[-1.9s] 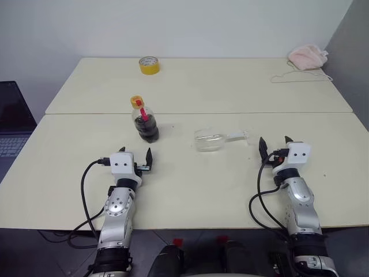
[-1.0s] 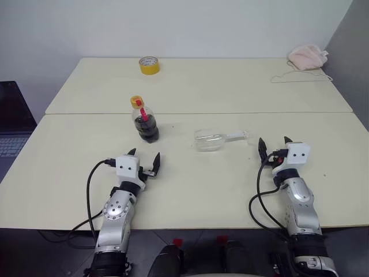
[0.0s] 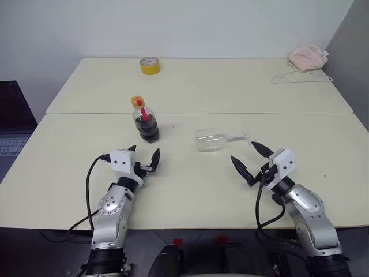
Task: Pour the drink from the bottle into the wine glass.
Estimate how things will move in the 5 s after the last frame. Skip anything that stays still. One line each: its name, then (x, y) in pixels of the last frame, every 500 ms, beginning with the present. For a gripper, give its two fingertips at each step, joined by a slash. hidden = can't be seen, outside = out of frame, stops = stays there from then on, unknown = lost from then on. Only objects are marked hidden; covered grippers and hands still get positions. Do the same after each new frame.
plastic bottle of dark drink: (145, 121) (145, 121) (145, 121) (145, 121) (146, 120) (149, 121) (165, 123) (178, 129) (180, 132) stops
yellow bottle cap: (137, 102) (137, 102) (137, 102) (137, 102) (140, 101) (144, 102) (164, 105) (180, 110) (183, 112) (183, 113) (182, 116)
left gripper: (136, 145)/(159, 148) (137, 138)/(159, 141) (137, 131)/(159, 134) (138, 125)/(159, 127) (139, 119)/(159, 123) (142, 119)/(161, 123) (157, 121)/(175, 128) (170, 125)/(186, 134) (172, 128)/(188, 136) stops
right gripper: (231, 155)/(251, 141) (225, 154)/(243, 138) (219, 153)/(236, 135) (214, 151)/(231, 131) (213, 149)/(229, 129) (211, 146)/(229, 127) (197, 133)/(214, 113) (178, 119)/(198, 103) (172, 112)/(191, 101) (175, 113)/(184, 106) (176, 118)/(184, 108)

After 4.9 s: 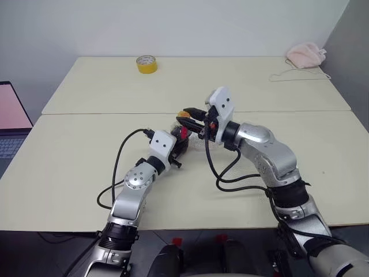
plastic bottle of dark drink: (180, 133) (176, 132) (171, 130) stops
yellow bottle cap: (183, 116) (177, 114) (171, 113) (170, 110) (172, 110) (173, 110) (173, 111) (174, 112) (174, 113) (172, 112) (171, 111)
left gripper: (173, 129)/(189, 138) (168, 128)/(184, 136) (163, 127)/(179, 134) stops
right gripper: (176, 117)/(183, 109) (178, 119)/(187, 104) (179, 122)/(191, 99) (165, 119)/(186, 103) (162, 114)/(185, 101) (164, 111)/(179, 104) (166, 113)/(177, 106) (167, 117)/(176, 106) (167, 117)/(180, 106) (165, 115)/(182, 103) (164, 114)/(185, 100)

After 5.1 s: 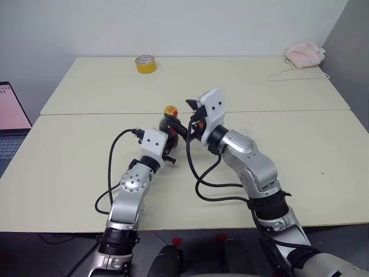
right gripper: (164, 114)/(185, 100) (165, 116)/(186, 102) (167, 119)/(187, 103) (162, 117)/(183, 100) (164, 115)/(185, 99) (168, 113)/(189, 99) (185, 114)/(205, 101) (169, 118)/(188, 102) (162, 113)/(181, 97) (162, 110)/(182, 96) (167, 111)/(188, 97)

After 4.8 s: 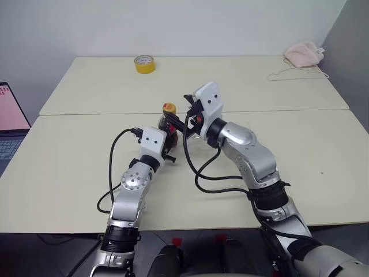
plastic bottle of dark drink: (168, 127) (166, 126) (165, 126) (165, 126) (165, 126) (165, 125) (165, 125) (164, 125) stops
yellow bottle cap: (169, 109) (166, 109) (164, 109) (165, 108) (165, 107) (168, 105) (180, 100) (206, 105) (236, 132) (267, 160) (272, 164)
left gripper: (160, 125)/(176, 132) (158, 125)/(174, 131) (156, 125)/(173, 130) (156, 125)/(173, 130) (157, 124)/(173, 130) (157, 123)/(173, 129) (156, 123)/(173, 129) (155, 123)/(172, 128) stops
right gripper: (163, 110)/(183, 96) (174, 111)/(195, 98) (171, 112)/(191, 100) (155, 112)/(174, 101) (155, 108)/(171, 100) (159, 105)/(171, 99) (171, 101)/(182, 94) (197, 106)/(207, 98) (228, 131)/(242, 125) (259, 155)/(277, 153) (247, 156)/(270, 147)

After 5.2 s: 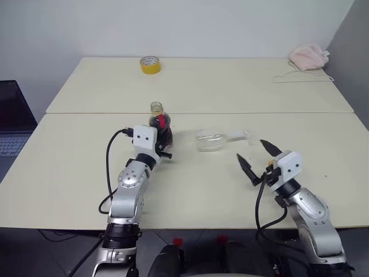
plastic bottle of dark drink: (160, 125) (148, 123) (142, 119) (138, 118) stops
clear wine glass: (220, 139) (220, 139) (220, 139) (220, 139) (220, 139) (220, 139) (220, 139) (220, 139) (219, 137) (216, 125) (210, 114)
left gripper: (151, 123)/(170, 128) (139, 121)/(157, 125) (132, 118)/(150, 121) (129, 118)/(150, 121) (128, 129)/(152, 131) (124, 134)/(149, 140) (156, 139)/(177, 153) (168, 139)/(187, 155) (169, 140)/(188, 156) (163, 145)/(181, 161) (156, 148)/(174, 163)
right gripper: (237, 153)/(260, 140) (204, 154)/(221, 132) (186, 152)/(201, 128) (182, 155)/(197, 131) (189, 152)/(204, 129) (212, 154)/(225, 134) (232, 151)/(248, 130) (234, 145)/(244, 123) (230, 138)/(237, 120) (222, 134)/(229, 124) (209, 130)/(218, 129)

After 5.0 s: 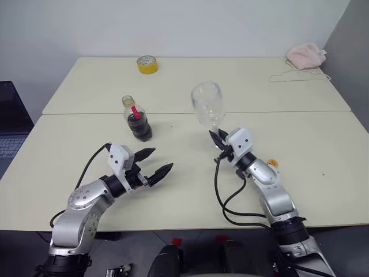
clear wine glass: (210, 114) (204, 122) (197, 130) (201, 132) (204, 134) stops
left gripper: (156, 148)/(174, 163) (154, 147)/(172, 163) (152, 147)/(170, 162) (152, 146)/(170, 161) (147, 145)/(166, 158) (139, 143)/(160, 154) (131, 142)/(155, 150) (128, 137)/(150, 144) (133, 122)/(156, 128) (134, 118)/(157, 124) (135, 115)/(155, 121)
right gripper: (209, 130)/(218, 129) (201, 137)/(210, 136) (193, 144)/(202, 143) (188, 148)/(203, 132) (194, 154)/(209, 135) (204, 165)/(219, 143) (215, 175)/(228, 151) (210, 173)/(223, 147) (207, 170)/(220, 143) (204, 166)/(217, 138) (204, 164)/(217, 136)

